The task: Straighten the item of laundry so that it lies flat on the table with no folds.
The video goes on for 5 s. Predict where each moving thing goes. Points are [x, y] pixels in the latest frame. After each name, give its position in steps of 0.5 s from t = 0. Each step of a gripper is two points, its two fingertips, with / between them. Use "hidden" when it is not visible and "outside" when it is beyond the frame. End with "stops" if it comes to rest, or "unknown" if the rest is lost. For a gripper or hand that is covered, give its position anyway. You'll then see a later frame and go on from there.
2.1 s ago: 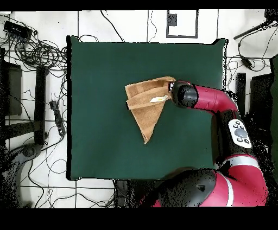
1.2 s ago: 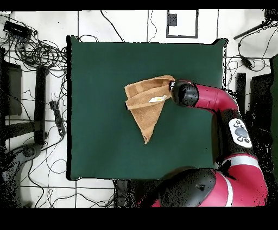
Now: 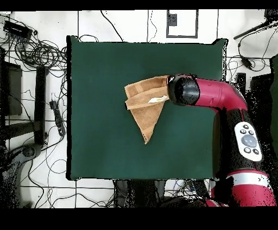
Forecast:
gripper: [176, 77]/[185, 77] [174, 77]/[184, 77] [159, 84]/[168, 82] [142, 94]/[151, 96] [133, 100]/[141, 105] [138, 103]/[145, 109] [138, 105]/[145, 111] [128, 106]/[133, 113] [131, 107]/[136, 114] [141, 108]/[145, 115] [135, 108]/[140, 115]

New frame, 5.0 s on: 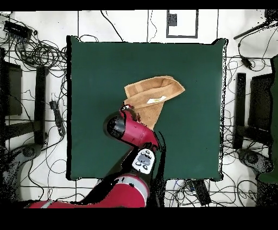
gripper: [132, 107]/[137, 114] [130, 106]/[135, 113] [129, 105]/[134, 112] [130, 101]/[135, 108] [130, 96]/[135, 103] [129, 98]/[134, 105] [130, 99]/[134, 105] [132, 101]/[132, 101] [133, 101]/[133, 101] [134, 105]/[134, 105] [153, 104]/[153, 104]

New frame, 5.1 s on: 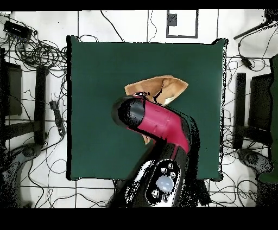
tan towel: [153, 102] [159, 105] [163, 107] [163, 108] [163, 108] [163, 108] [163, 108] [163, 108] [163, 107] [160, 106] [156, 105]
gripper: [153, 104]/[153, 104] [185, 111]/[185, 111] [189, 118]/[191, 120] [179, 114]/[186, 120] [173, 112]/[180, 118] [162, 111]/[169, 116] [158, 112]/[164, 116] [158, 111]/[164, 116] [157, 111]/[163, 116] [153, 109]/[158, 115] [140, 107]/[146, 113]

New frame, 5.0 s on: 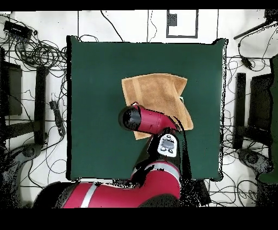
tan towel: [156, 105] [152, 105] [149, 105] [145, 105] [140, 105] [138, 105] stops
gripper: [140, 107]/[146, 113] [134, 108]/[139, 114] [130, 106]/[135, 113] [124, 105]/[129, 111] [114, 105]/[119, 111] [110, 104]/[115, 111] [116, 104]/[121, 111] [142, 100]/[148, 108] [195, 108]/[200, 116] [207, 114]/[214, 120] [203, 110]/[211, 116]

